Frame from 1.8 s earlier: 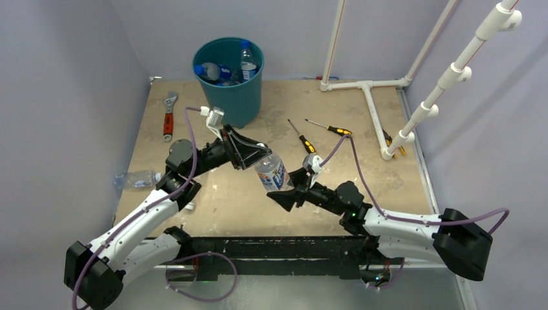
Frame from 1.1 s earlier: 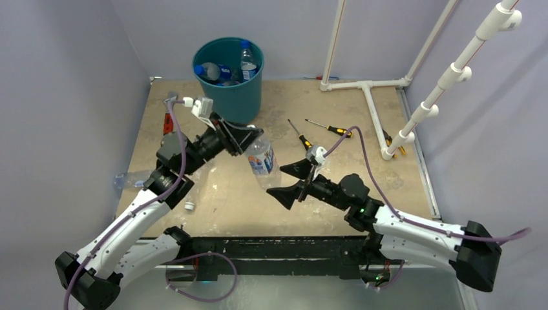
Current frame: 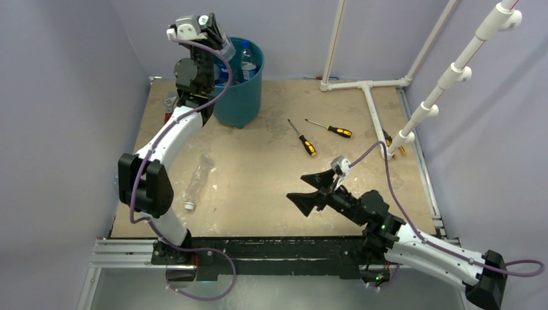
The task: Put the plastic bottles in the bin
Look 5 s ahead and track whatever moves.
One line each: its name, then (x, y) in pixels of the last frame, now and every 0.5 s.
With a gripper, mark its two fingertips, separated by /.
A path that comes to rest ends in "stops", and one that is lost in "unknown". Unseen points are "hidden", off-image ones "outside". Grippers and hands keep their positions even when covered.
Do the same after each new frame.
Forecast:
plastic bottle with blue and orange label: (222, 44) (222, 52) (229, 66) (232, 70) stops
slim clear plastic bottle: (199, 181) (199, 181) (199, 181) (199, 181) (199, 181) (199, 181) (208, 180) (233, 176) (240, 180) stops
robot's left gripper: (201, 15)/(211, 14) (203, 26)/(212, 25) (219, 50)/(227, 49) (211, 47)/(236, 46) (176, 72)/(198, 62) (185, 173)/(204, 155) (189, 185)/(206, 168) (217, 176)/(232, 165) (212, 183)/(230, 167) (217, 192)/(233, 178) (217, 200)/(233, 186)
robot's right gripper: (287, 194)/(300, 177) (287, 197)/(300, 181) (286, 197)/(299, 181) (285, 198)/(299, 183) (280, 196)/(294, 182) (270, 201)/(283, 187) (272, 199)/(284, 185) (273, 199)/(285, 185) (275, 195)/(289, 183) (250, 179)/(265, 168) (246, 178)/(259, 168)

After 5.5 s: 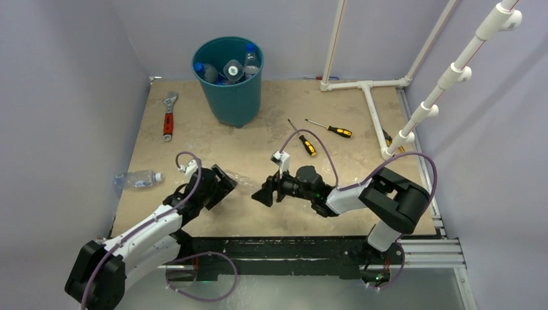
slim clear plastic bottle: (242, 182) (244, 179) (245, 179) (245, 180) (254, 177) (263, 173) (266, 169) (268, 169) (268, 174) (268, 181) (266, 175)
robot's left gripper: (220, 196)/(235, 183) (220, 191)/(235, 179) (211, 188)/(227, 175) (209, 187)/(225, 175) (212, 167)/(229, 159) (235, 140)/(246, 145) (245, 142)/(250, 147) (251, 142)/(253, 145) (259, 142)/(257, 149) (267, 141)/(251, 168) (259, 136)/(244, 168)
robot's right gripper: (252, 196)/(261, 186) (254, 191)/(266, 179) (251, 190)/(266, 178) (253, 193)/(262, 186) (265, 188)/(266, 187) (270, 185)/(271, 184) (272, 183)/(273, 181) (272, 183)/(273, 181) (267, 191)/(268, 189) (268, 198)/(267, 196) (268, 187)/(268, 184)

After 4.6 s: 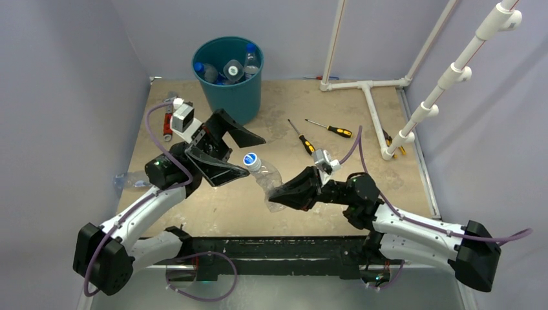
slim clear plastic bottle: (268, 182) (266, 173) (266, 169) (257, 141) (231, 74) (219, 47) hidden hidden (219, 62) stops
robot's left gripper: (264, 139)/(248, 170) (260, 134)/(248, 163) (262, 130)/(259, 146) (262, 127)/(263, 133) (214, 9)/(224, 7) (206, 9)/(216, 9) (200, 14)/(210, 13) (212, 43)/(227, 44) (174, 43)/(205, 38) (175, 148)/(195, 130) (152, 183)/(159, 158)
robot's right gripper: (269, 195)/(269, 193) (267, 185)/(268, 182) (266, 182)/(266, 180) (264, 190)/(270, 166) (293, 183)/(303, 157) (287, 197)/(297, 177) (282, 200)/(292, 182) (280, 201)/(290, 183) (280, 201)/(289, 183) (281, 202)/(290, 185) (281, 205)/(291, 188)

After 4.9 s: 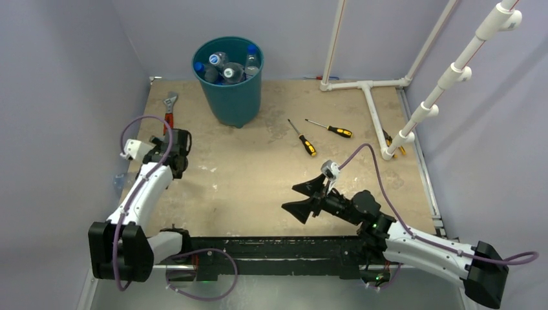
crumpled bluish plastic bottle: (138, 180) (137, 179) (139, 176) (144, 174) (148, 172) (165, 144) (187, 113) (215, 109) (240, 118) (265, 128) (270, 134)
robot's left gripper: (157, 180)/(166, 155) (142, 189)/(145, 165) (144, 186)/(146, 162) (148, 185)/(149, 166) (161, 178)/(162, 165) (171, 151)/(174, 140) (195, 131)/(203, 129) (216, 128)/(224, 131) (266, 136)/(277, 146) (254, 133)/(263, 148) (258, 140)/(265, 157)
robot's right gripper: (282, 204)/(292, 187) (281, 207)/(290, 190) (282, 207)/(291, 189) (284, 207)/(293, 189) (283, 207)/(292, 189) (276, 205)/(286, 188) (264, 189)/(275, 171) (274, 166)/(286, 144) (294, 139)/(312, 117) (290, 131)/(312, 115) (282, 124)/(305, 110)

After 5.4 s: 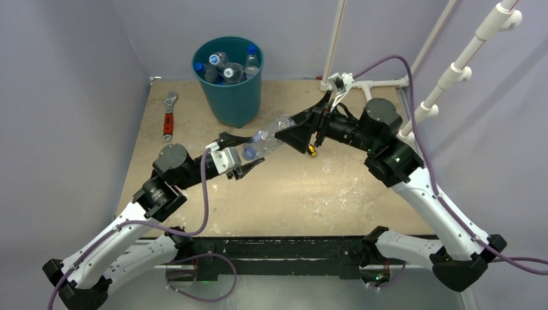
crumpled bluish plastic bottle: (269, 138) (270, 137) (316, 133) (315, 137) (314, 140) (314, 143) (313, 141) (291, 111) (245, 41) hidden hidden
robot's left gripper: (257, 139)/(264, 157) (258, 138)/(265, 156) (238, 112)/(255, 139) (278, 114)/(268, 130) (278, 117)/(263, 132) (281, 122)/(277, 126) (279, 120)/(274, 125) (252, 89)/(253, 94) (232, 29)/(244, 30) (231, 18)/(242, 19) (241, 34)/(250, 36)
robot's right gripper: (276, 132)/(289, 118) (273, 135)/(276, 131) (322, 141)/(324, 131) (337, 155)/(339, 143) (329, 157)/(330, 144) (321, 156)/(322, 144) (321, 169)/(322, 135) (317, 155)/(326, 127) (316, 158)/(329, 139) (305, 170)/(317, 154) (307, 174)/(320, 157)

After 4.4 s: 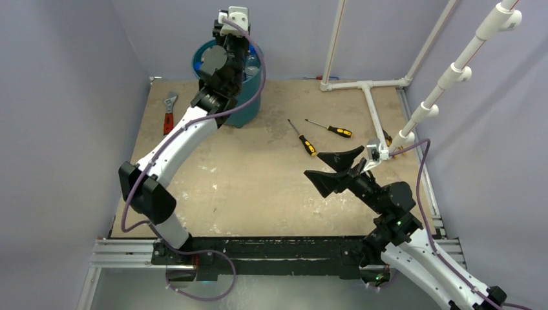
slim clear plastic bottle: hidden (219, 62) hidden hidden hidden (207, 57) (207, 58) hidden (207, 57) stops
robot's left gripper: (231, 20)/(241, 21) (241, 31)/(250, 32) (233, 40)/(241, 40) (232, 43)/(240, 43) (228, 46)/(236, 46) (222, 49)/(230, 49) (228, 53)/(236, 53) (217, 47)/(241, 47) (174, 39)/(194, 31) (184, 66)/(206, 56) (173, 102)/(196, 87)

